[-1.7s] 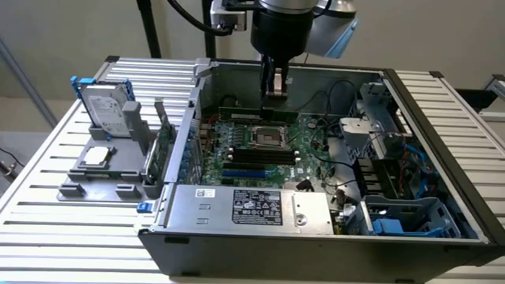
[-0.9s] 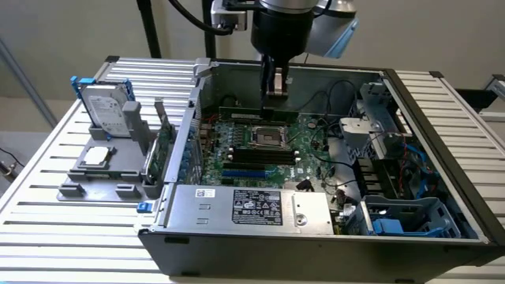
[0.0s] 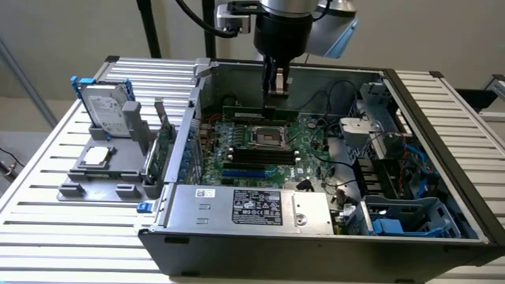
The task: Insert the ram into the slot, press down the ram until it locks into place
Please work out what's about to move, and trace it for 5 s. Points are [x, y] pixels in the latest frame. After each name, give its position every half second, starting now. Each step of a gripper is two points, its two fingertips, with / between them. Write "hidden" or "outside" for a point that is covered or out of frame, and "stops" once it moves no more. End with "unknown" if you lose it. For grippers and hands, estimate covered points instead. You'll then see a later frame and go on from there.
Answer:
green RAM stick: [260, 114] [263, 115] [266, 116] [267, 118] [269, 122] [270, 125] [270, 131] [269, 136] [268, 140] [267, 143] [267, 147]
gripper: [268, 108]/[268, 109] [269, 109]/[269, 110] [271, 110]/[271, 111] [276, 113]/[276, 114] [276, 117]/[276, 118] [275, 121]/[275, 122] [275, 126]/[275, 127] [274, 131]/[274, 132] [273, 134]/[273, 135] [272, 137]/[272, 139] [271, 141]/[271, 142]

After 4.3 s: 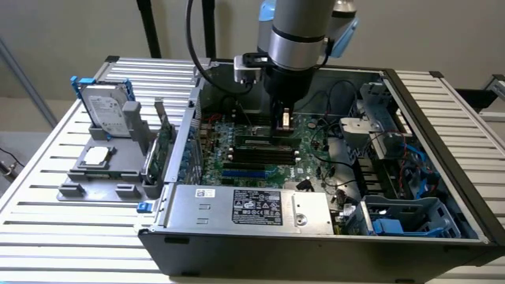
green RAM stick: [267, 142] [267, 145] [266, 148] [265, 150] stops
gripper: [273, 136]/[273, 137] [272, 139]/[272, 140] [270, 142]/[270, 143] [269, 144]/[269, 145] [269, 145]/[269, 146] stops

